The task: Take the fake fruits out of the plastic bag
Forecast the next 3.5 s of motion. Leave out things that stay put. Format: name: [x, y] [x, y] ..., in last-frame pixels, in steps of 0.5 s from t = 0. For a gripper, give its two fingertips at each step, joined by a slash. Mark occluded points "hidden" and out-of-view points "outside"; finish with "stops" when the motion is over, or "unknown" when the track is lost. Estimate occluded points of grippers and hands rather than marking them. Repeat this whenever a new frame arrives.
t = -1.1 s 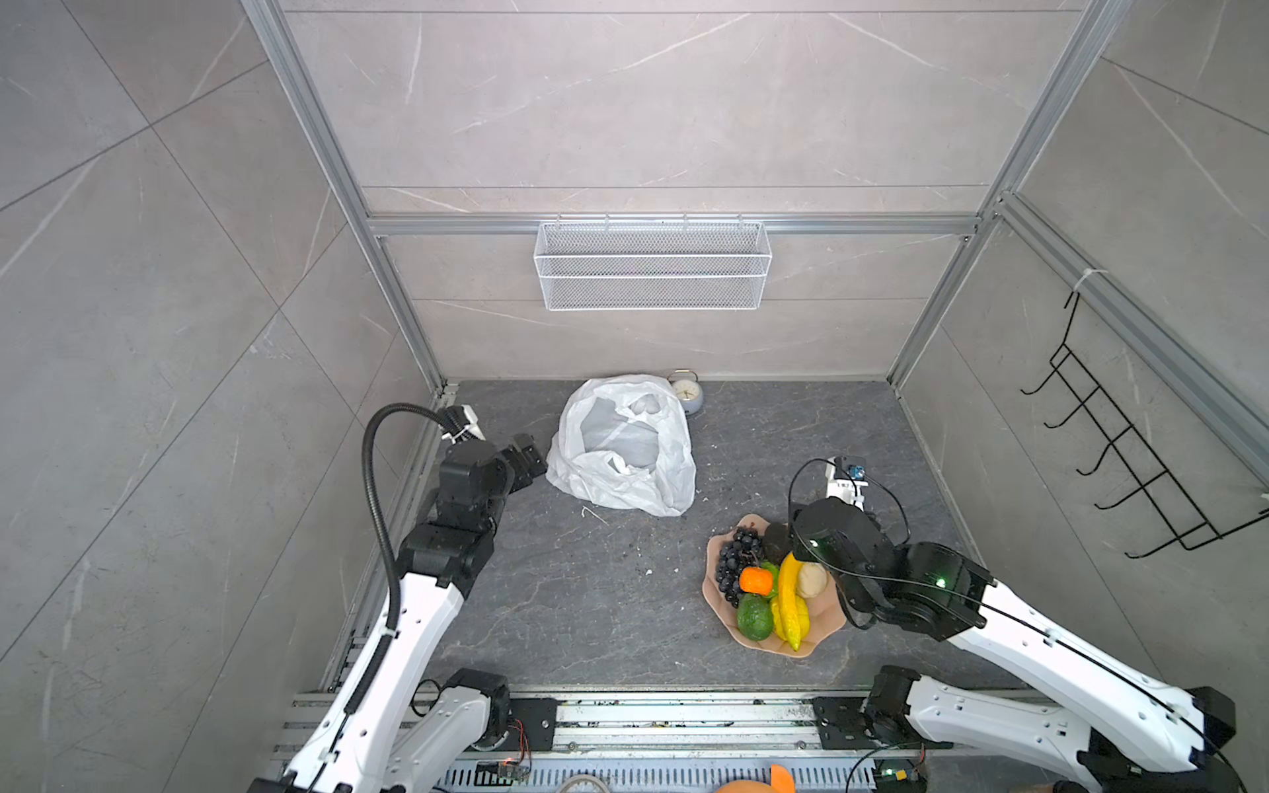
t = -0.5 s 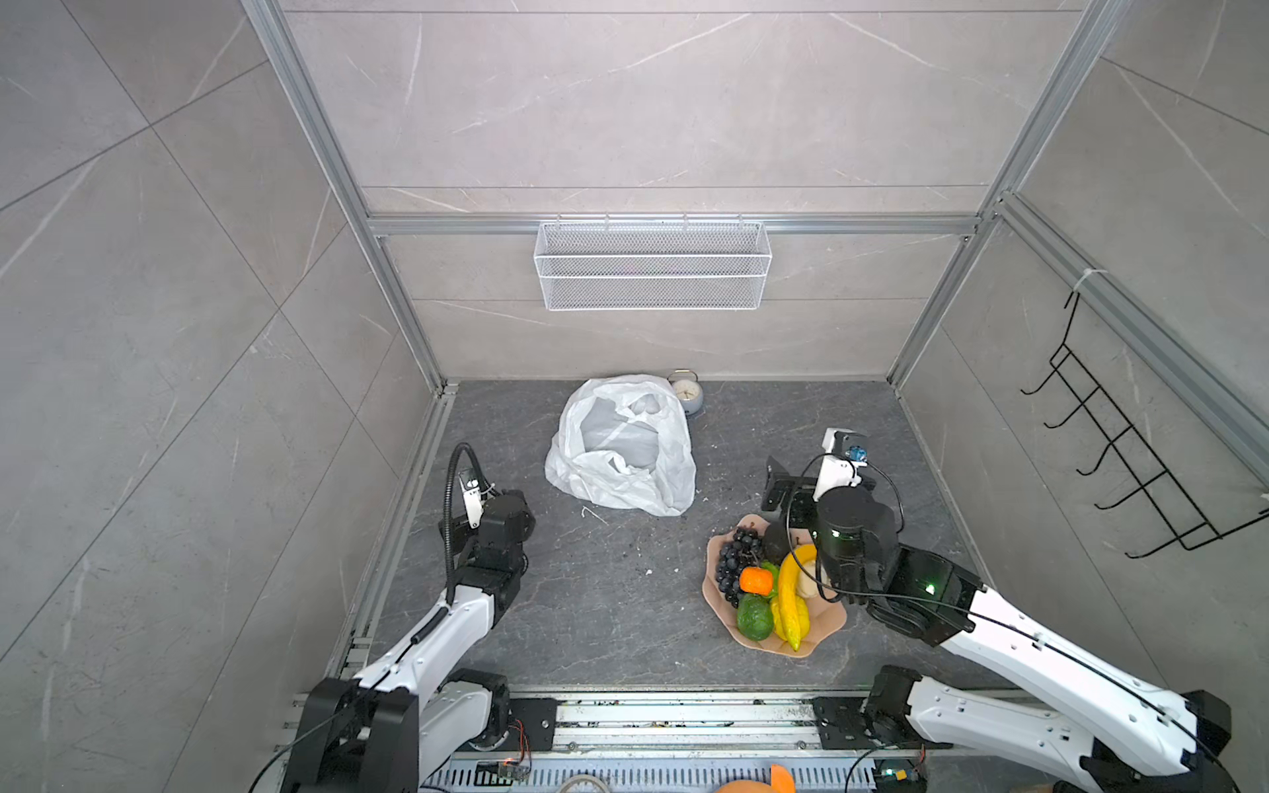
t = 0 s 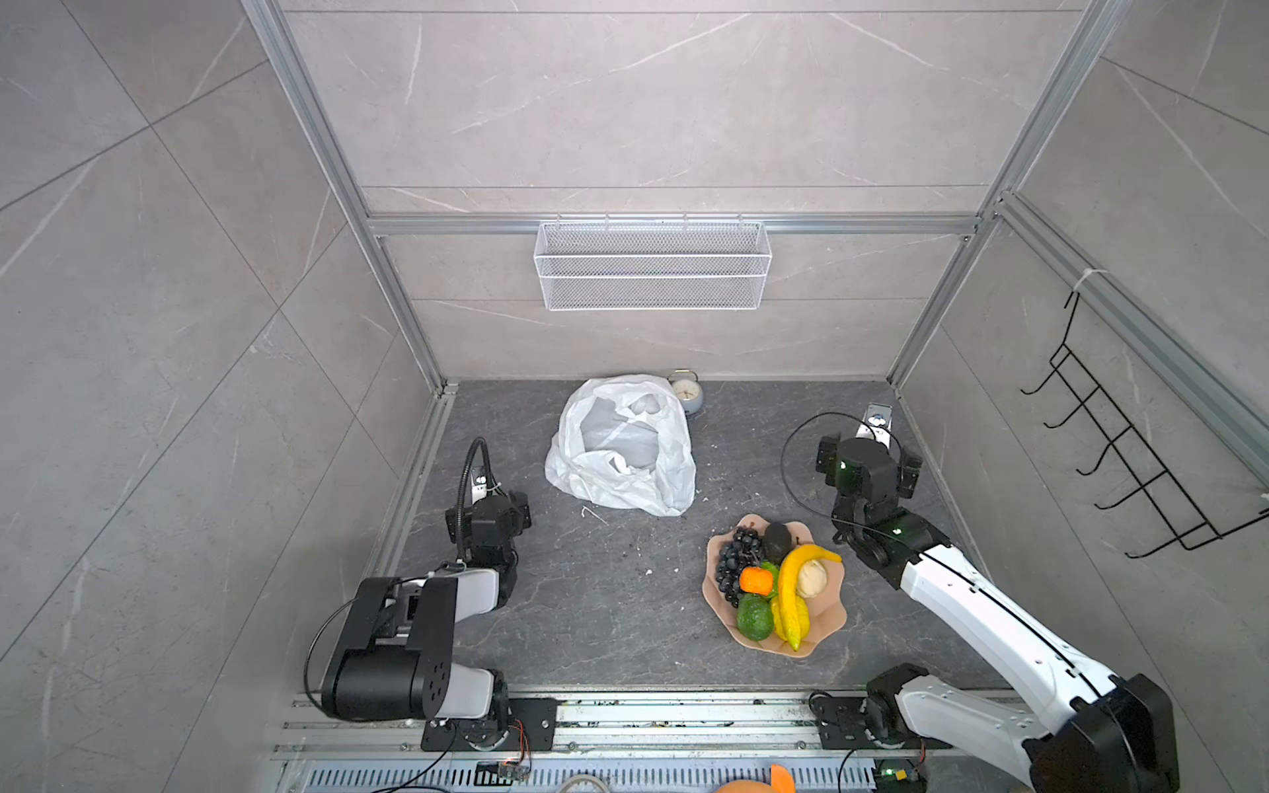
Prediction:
robot's right gripper: [840, 435]/[900, 447] [853, 477]/[906, 493] [821, 487]/[870, 495] [812, 488]/[860, 494] stops

